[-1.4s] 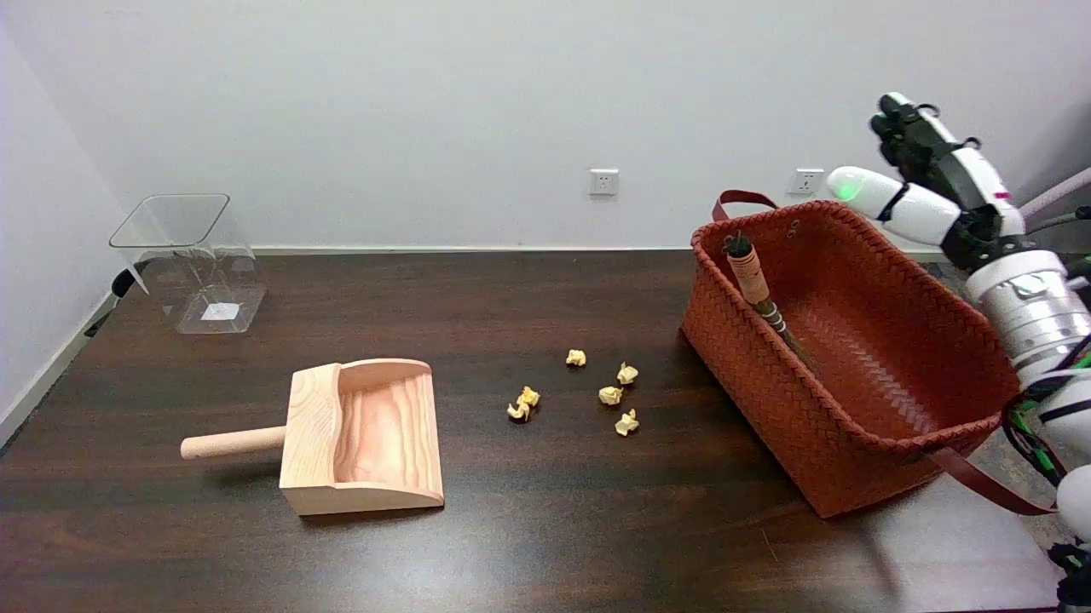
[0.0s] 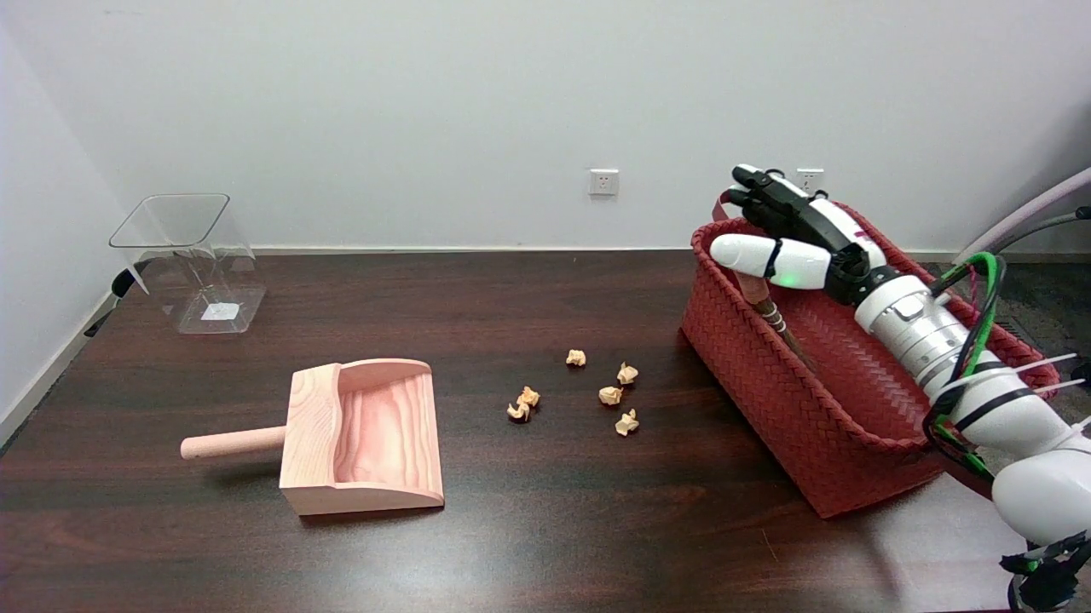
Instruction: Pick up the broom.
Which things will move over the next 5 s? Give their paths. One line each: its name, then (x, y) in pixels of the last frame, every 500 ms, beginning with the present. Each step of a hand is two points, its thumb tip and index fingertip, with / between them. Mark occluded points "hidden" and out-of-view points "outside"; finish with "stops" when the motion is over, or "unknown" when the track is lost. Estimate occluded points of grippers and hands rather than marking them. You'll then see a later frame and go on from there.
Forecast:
small straw hand broom: (784, 335) (784, 335) (788, 339) (796, 346) (805, 349) (811, 331) (825, 291) (845, 231) (851, 173) (822, 143) (770, 157)
white five-fingered robot hand: (716, 249)/(726, 196) (703, 267)/(708, 220) (696, 276)/(702, 245) (699, 273)/(717, 269) (709, 265)/(737, 284) (732, 238)/(762, 269) (773, 185)/(794, 221) (827, 99)/(831, 148) (868, 19)/(856, 78) (862, 0)/(842, 41) (819, 9)/(805, 51)

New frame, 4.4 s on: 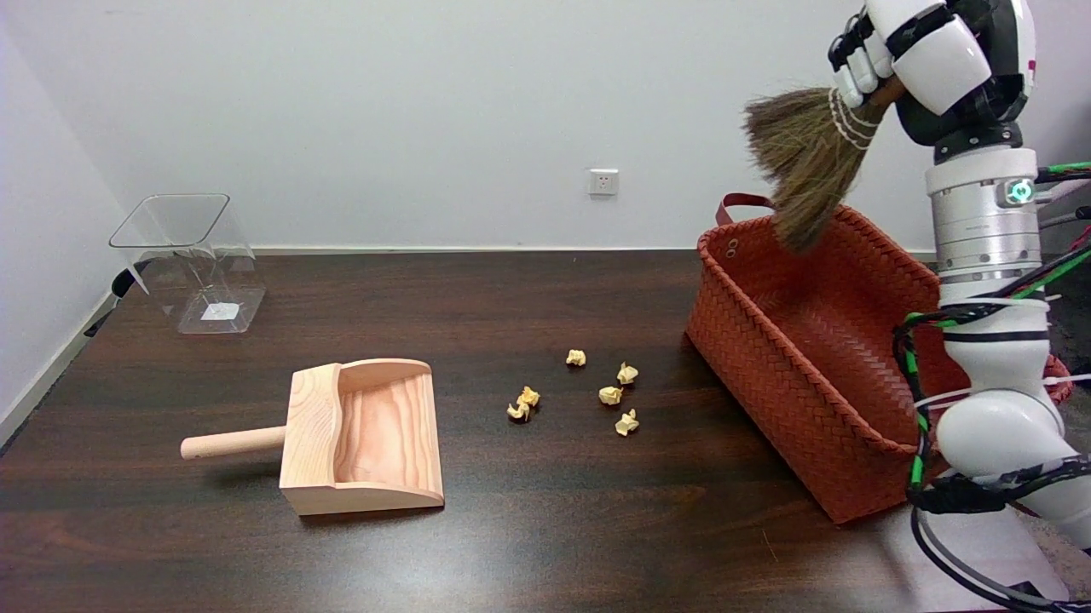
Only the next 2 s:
small straw hand broom: (834, 141) (776, 148) (746, 194) (717, 240) (699, 267)
white five-fingered robot hand: (869, 0)/(849, 41) (830, 0)/(815, 41) (774, 46)/(766, 92) (717, 93)/(718, 143) (684, 121)/(689, 174)

